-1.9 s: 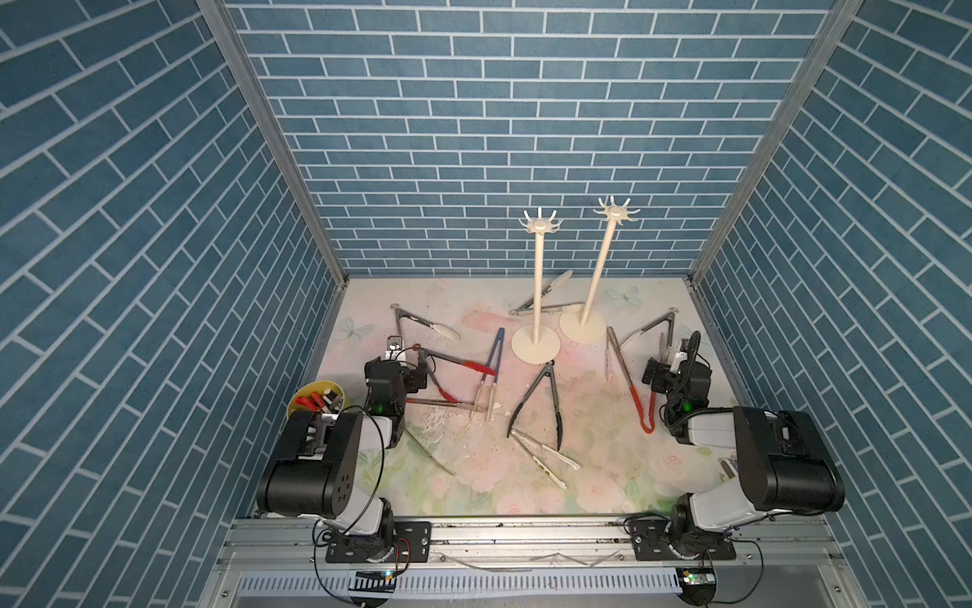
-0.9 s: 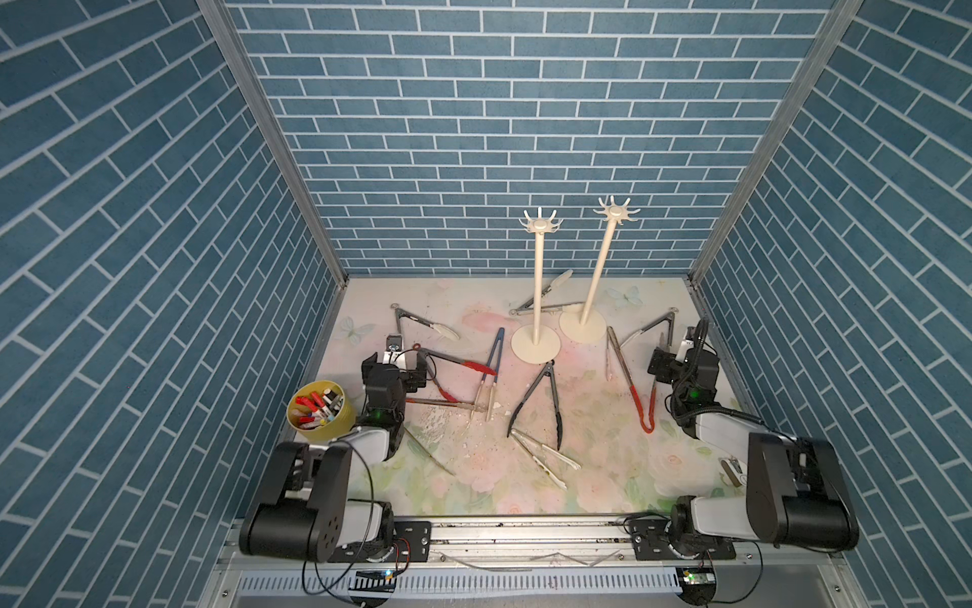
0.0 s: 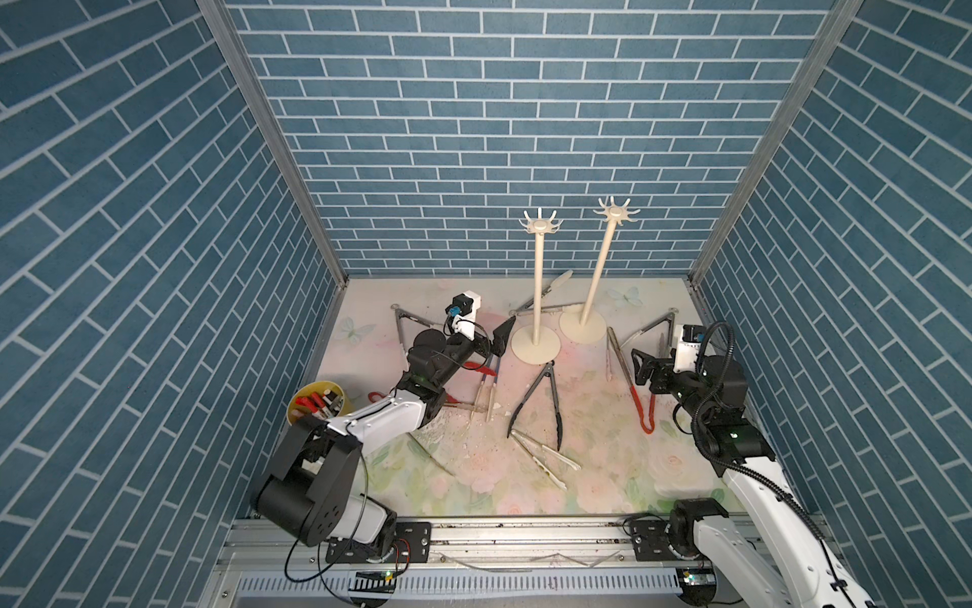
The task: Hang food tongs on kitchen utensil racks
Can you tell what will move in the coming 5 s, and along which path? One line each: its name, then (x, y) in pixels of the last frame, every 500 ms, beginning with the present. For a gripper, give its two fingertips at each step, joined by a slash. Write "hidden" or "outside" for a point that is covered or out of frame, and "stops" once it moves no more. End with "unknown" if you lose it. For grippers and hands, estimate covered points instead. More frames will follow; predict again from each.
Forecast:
cream utensil rack: (536, 298) (536, 298) (537, 298) (537, 298) (536, 296) (532, 286) (516, 264) (482, 255) (478, 272) (471, 278) (465, 285)
robot's left gripper: (480, 299)/(513, 318) (509, 278)/(535, 295) (518, 268)/(541, 282) (531, 273)/(544, 281) (538, 276)/(543, 280) (537, 265)/(543, 269) (515, 245)/(521, 249) (478, 236)/(484, 239) (477, 252)/(483, 254) (467, 261)/(473, 263) (463, 267)/(470, 270)
robot's right gripper: (633, 351)/(670, 351) (626, 352)/(661, 349) (622, 353)/(656, 349) (620, 354)/(653, 350) (620, 353)/(654, 349) (620, 349)/(653, 345) (613, 349)/(646, 344) (595, 352)/(625, 346) (580, 358)/(609, 350) stops

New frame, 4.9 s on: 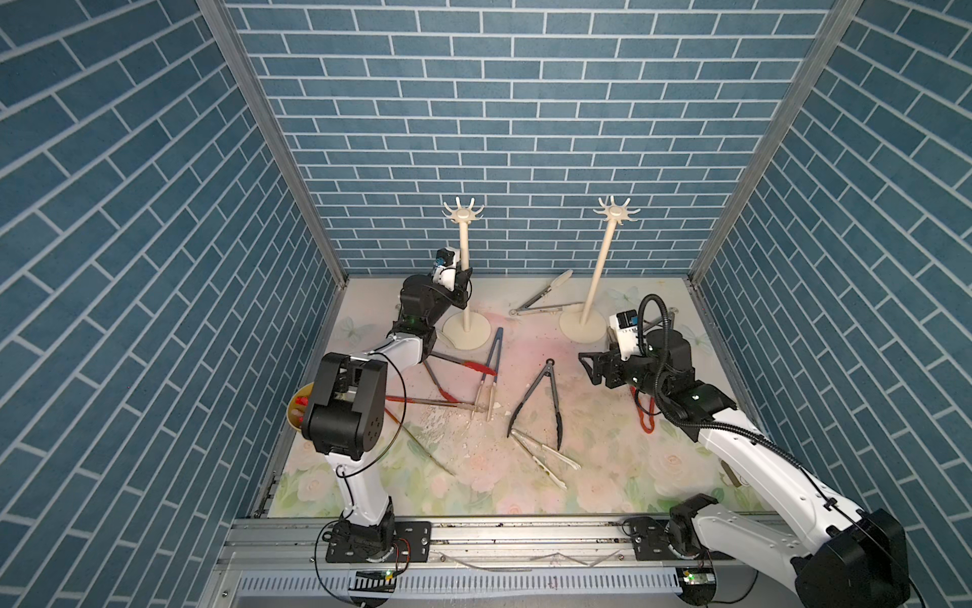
steel tongs with white tips: (418, 328) (416, 332) (415, 334) (415, 334) (415, 334) (415, 334) (415, 334) (413, 332) (412, 319) (412, 300) (415, 296)
robot's left gripper: (464, 265)/(470, 268) (456, 267)/(473, 274) (426, 266)/(461, 272) (391, 302)/(427, 295) (387, 329)/(413, 324) (387, 337)/(404, 334) (394, 341)/(402, 340) (395, 341)/(399, 341) (385, 329)/(390, 328) (382, 303)/(387, 304) (387, 300)/(393, 301)
robot's right gripper: (579, 356)/(609, 347) (577, 359)/(607, 350) (575, 359)/(605, 350) (573, 364)/(603, 355) (568, 373)/(597, 364) stops

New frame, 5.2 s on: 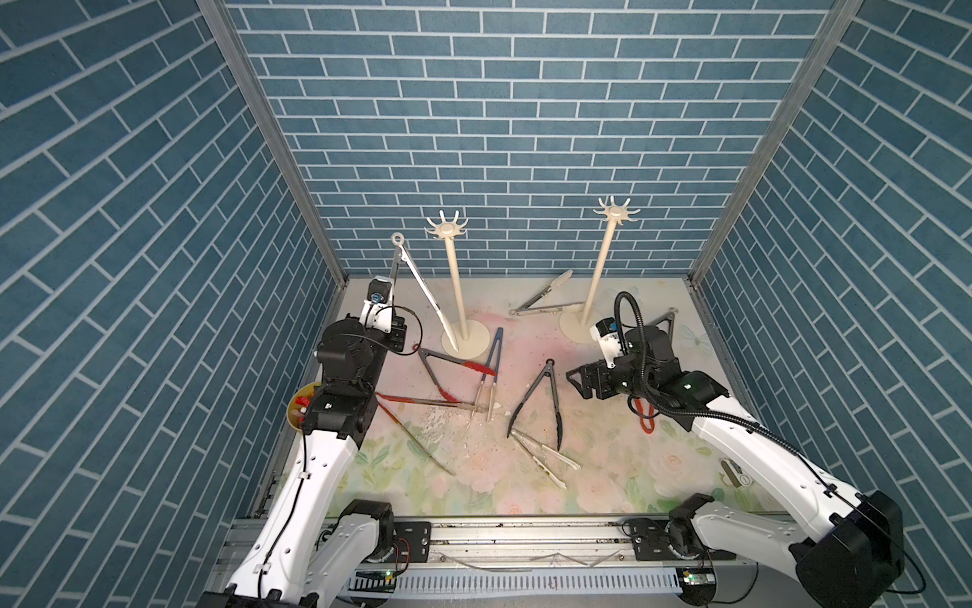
steel tongs with white tips: (418, 295) (430, 299) (435, 298) (438, 295) (442, 295) (442, 291) (447, 283) stops
robot's left gripper: (387, 297)/(393, 298) (404, 297)/(409, 299) (409, 296)/(414, 298) (414, 292)/(419, 294) (417, 290)/(422, 292) (418, 290)/(423, 292) (409, 286)/(433, 296) (402, 288)/(444, 298) (392, 315)/(436, 321) (397, 345)/(439, 363) (402, 362)/(443, 391)
robot's right gripper: (567, 376)/(596, 367) (567, 376)/(596, 367) (566, 377)/(595, 368) (565, 379)/(593, 369) (564, 377)/(592, 368) (563, 378)/(591, 368) (562, 378)/(590, 368) (563, 378)/(591, 370) (554, 400)/(579, 396) (549, 396)/(562, 394) (552, 393)/(556, 393)

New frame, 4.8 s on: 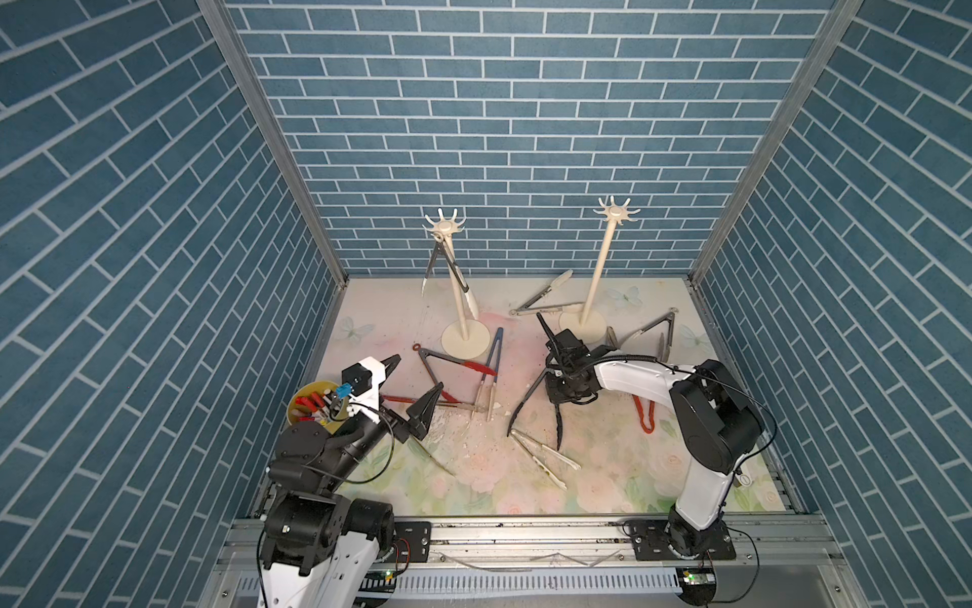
black tongs: (541, 401) (542, 386) (543, 371) (542, 356) (533, 341) (524, 327) (509, 317) (494, 307) (481, 299) stops
small cream tongs: (547, 456) (553, 461) (560, 467) stops
robot's right gripper: (552, 396)/(559, 395) (553, 390)/(557, 390) (553, 372)/(557, 371) (552, 344)/(556, 342) (545, 325)/(549, 323) (529, 311)/(533, 308) (505, 292)/(508, 289) (489, 282)/(492, 279) (481, 281)/(484, 277) stops

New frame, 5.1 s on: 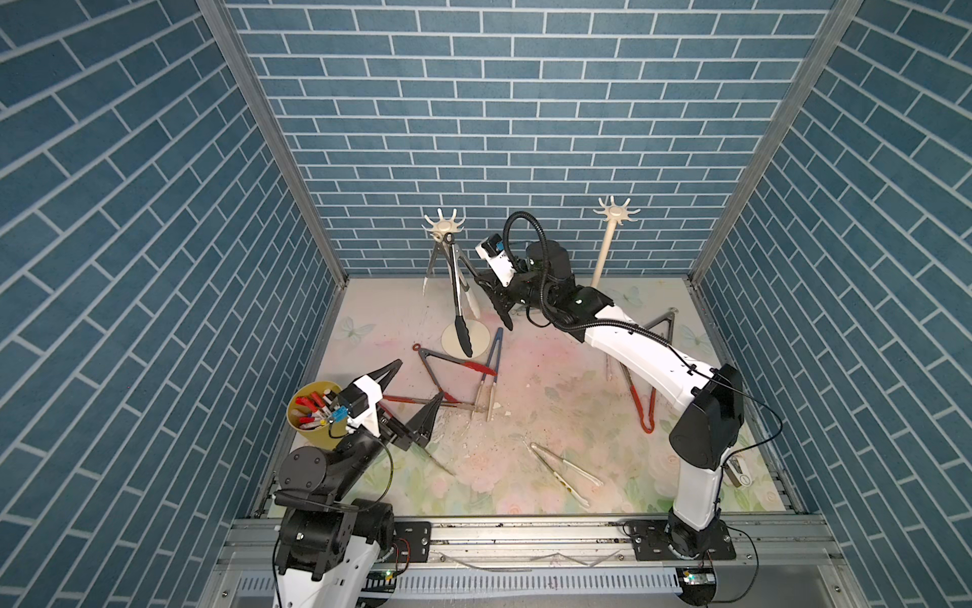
black tongs: (475, 296) (473, 295) (465, 291) (456, 283) stops
small cream tongs: (565, 471) (565, 471) (565, 471) (565, 471) (565, 471) (565, 471) (564, 472) (563, 473) (561, 469) (559, 457) (558, 434)
robot's left gripper: (403, 361)/(443, 391) (401, 361)/(442, 390) (402, 359)/(442, 384) (405, 358)/(445, 381) (414, 359)/(451, 382) (422, 361)/(457, 386) stops
robot's right gripper: (474, 280)/(477, 276) (475, 281)/(479, 277) (477, 300)/(493, 286) (517, 361)/(536, 348) (549, 428)/(567, 419) (554, 464)/(565, 457) (558, 482)/(567, 476) (560, 485)/(566, 481) (561, 482)/(564, 480) (554, 468)/(556, 466) (552, 441)/(555, 440)

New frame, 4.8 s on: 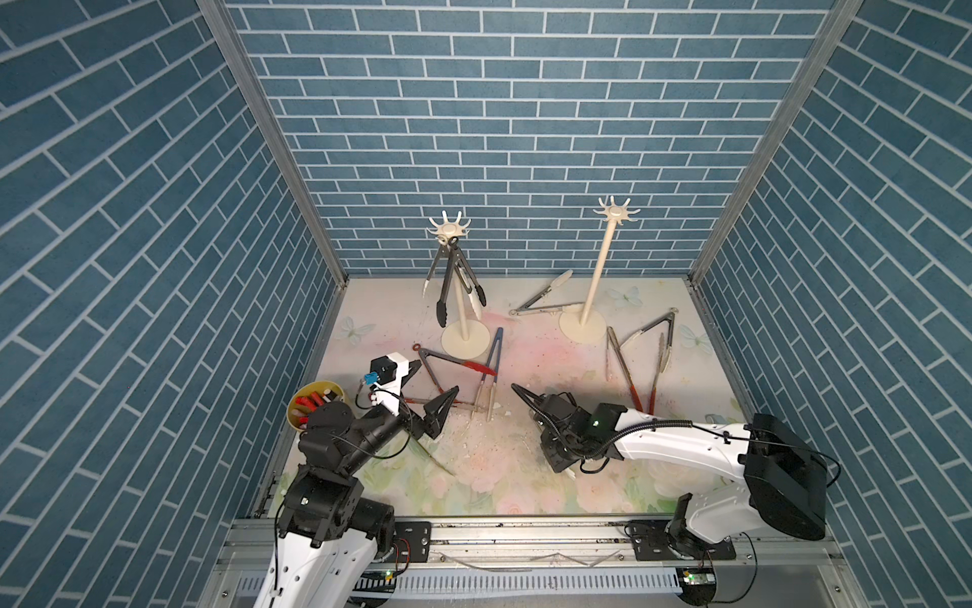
small cream tongs: (557, 445) (560, 416) (562, 388) (553, 353) (543, 319) (530, 291) (512, 273) (504, 265) (497, 259) (490, 261) (490, 264)
robot's right gripper: (552, 453)/(555, 451) (558, 426)/(560, 424) (559, 396)/(561, 394) (554, 364)/(557, 363) (542, 334)/(544, 333) (523, 294)/(525, 292) (505, 276)/(507, 275) (498, 273)/(499, 272) (491, 268)/(492, 266) (482, 270)/(483, 268) (481, 273)/(482, 271)

